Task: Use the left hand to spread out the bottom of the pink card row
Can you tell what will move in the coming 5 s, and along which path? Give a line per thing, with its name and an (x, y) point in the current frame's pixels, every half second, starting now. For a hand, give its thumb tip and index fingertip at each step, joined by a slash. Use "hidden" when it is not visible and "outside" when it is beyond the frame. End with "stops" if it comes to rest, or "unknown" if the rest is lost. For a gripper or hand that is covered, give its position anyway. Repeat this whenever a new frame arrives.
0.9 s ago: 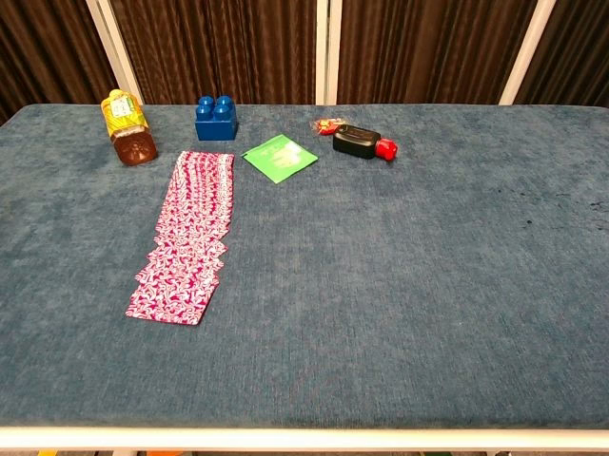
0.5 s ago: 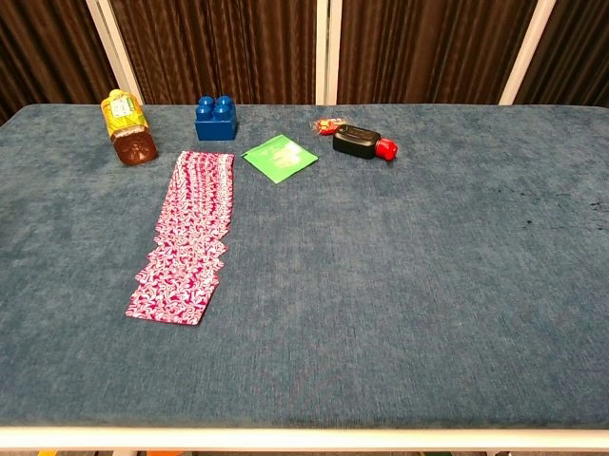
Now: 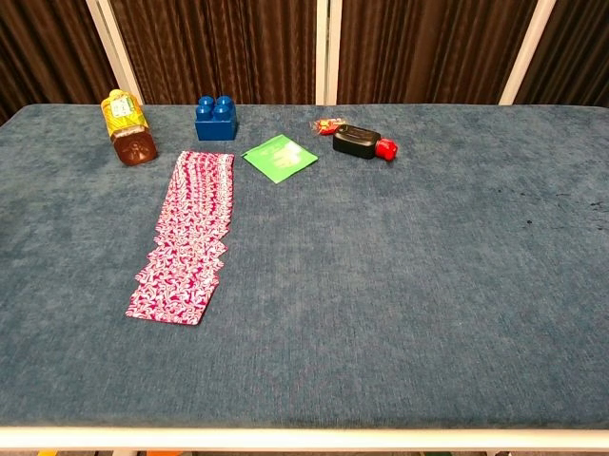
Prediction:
pink patterned playing card: (171, 299) (171, 299) (171, 299) (172, 299) (175, 299) (140, 294) (97, 287) (88, 285) stops
left robot hand: outside outside (27, 294)/(105, 238) (91, 319)/(164, 279) (102, 326)/(171, 293) (67, 323)/(136, 291) (28, 309)/(96, 278) (9, 303)/(71, 270) (48, 315)/(117, 284) (80, 316)/(146, 288) (99, 326)/(160, 298)

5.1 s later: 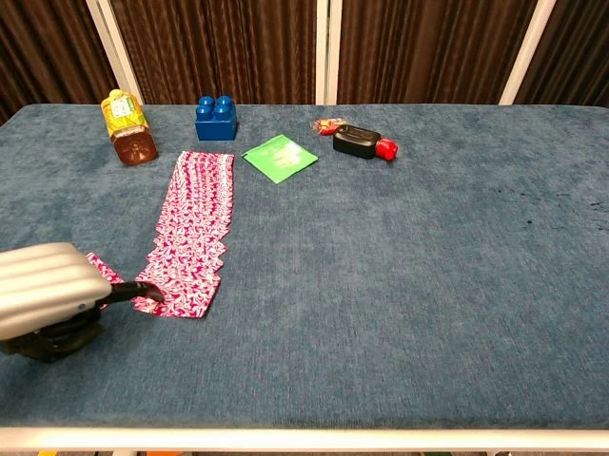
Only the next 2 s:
pink patterned playing card: (177, 294) (208, 303) (246, 318) (269, 331) (271, 327)
left robot hand: (102, 329)/(163, 300) (132, 339)/(195, 309) (171, 350)/(233, 324) (193, 360)/(255, 335) (169, 301)/(233, 271)

